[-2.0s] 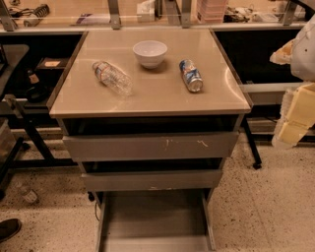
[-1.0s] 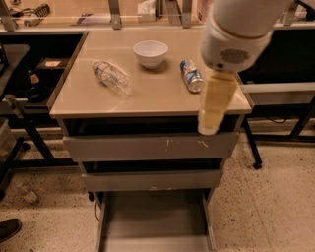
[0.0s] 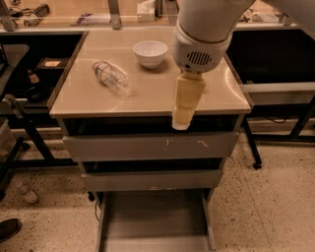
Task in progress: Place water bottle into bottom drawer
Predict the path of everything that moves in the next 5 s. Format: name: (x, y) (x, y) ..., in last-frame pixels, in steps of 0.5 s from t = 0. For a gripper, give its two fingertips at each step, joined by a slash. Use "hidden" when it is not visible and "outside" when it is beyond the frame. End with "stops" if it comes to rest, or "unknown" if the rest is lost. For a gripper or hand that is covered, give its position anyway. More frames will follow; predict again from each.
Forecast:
white robot gripper with yellow fingers: (180, 127)/(179, 47) (159, 113)/(162, 38) (143, 101)/(147, 32) (121, 101)/(129, 34) (98, 100)/(112, 36) (97, 100)/(115, 38) (89, 94)/(115, 38) (82, 87)/(116, 40) (83, 84)/(122, 46) (86, 83)/(126, 50) (88, 84)/(127, 53)

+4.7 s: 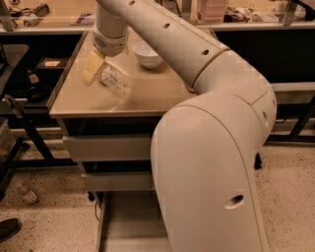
clear plastic water bottle: (113, 78) (113, 78) (113, 78) (113, 78) (113, 78) (113, 77) (112, 77) (119, 81) (125, 89) (133, 99) (144, 113)
white robot gripper with yellow fingers: (86, 84)/(126, 51) (88, 85)/(126, 54) (89, 86)/(126, 58) (92, 87)/(125, 61) (98, 85)/(120, 66) (102, 83)/(116, 70) (100, 82)/(115, 70) (107, 86)/(122, 73) (114, 94)/(128, 80) (121, 104)/(136, 90) (131, 118)/(146, 103)

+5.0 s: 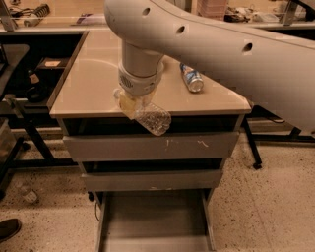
clear plastic water bottle: (144, 113) (146, 116) (152, 131) (158, 148) (159, 158) (160, 174) (161, 191) (161, 198) (162, 202) (163, 205) (167, 208)
white robot gripper with yellow fingers: (131, 118)/(146, 103) (133, 121)/(148, 106) (138, 136)/(154, 121) (143, 153)/(161, 139) (144, 162)/(163, 148) (146, 177)/(164, 165) (147, 192)/(166, 182) (148, 199)/(167, 190) (149, 203)/(167, 194) (150, 206)/(168, 198) (155, 209)/(172, 203)

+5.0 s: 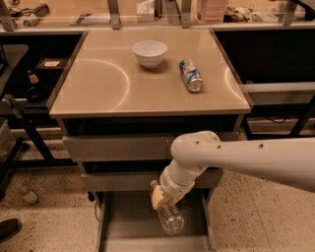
clear plastic water bottle: (167, 208) (170, 211) (168, 212) (168, 220) (167, 226) (164, 231) (161, 237) (159, 239) (158, 240) (157, 237) (155, 235)
white robot gripper with yellow fingers: (155, 209)/(172, 203) (158, 210)/(175, 205) (157, 212)/(174, 207) (158, 219)/(175, 216) (157, 224)/(174, 223) (155, 229)/(171, 229) (152, 234)/(168, 236) (150, 236)/(167, 238) (150, 237)/(166, 239) (149, 233)/(164, 237) (148, 230)/(163, 235)

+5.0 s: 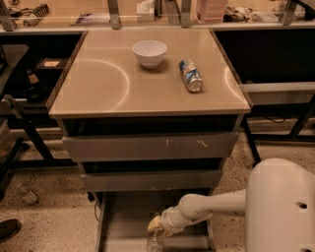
clear plastic water bottle: (155, 235) (154, 234) (154, 235) (152, 233) (151, 231) (150, 230) (149, 230) (148, 232) stops
white robot gripper with yellow fingers: (148, 230)/(163, 235) (148, 229)/(162, 235) (147, 231)/(161, 237) (146, 229)/(159, 236) (144, 227)/(157, 234) (144, 226)/(156, 233) (143, 225)/(155, 232) (142, 228)/(154, 235) stops

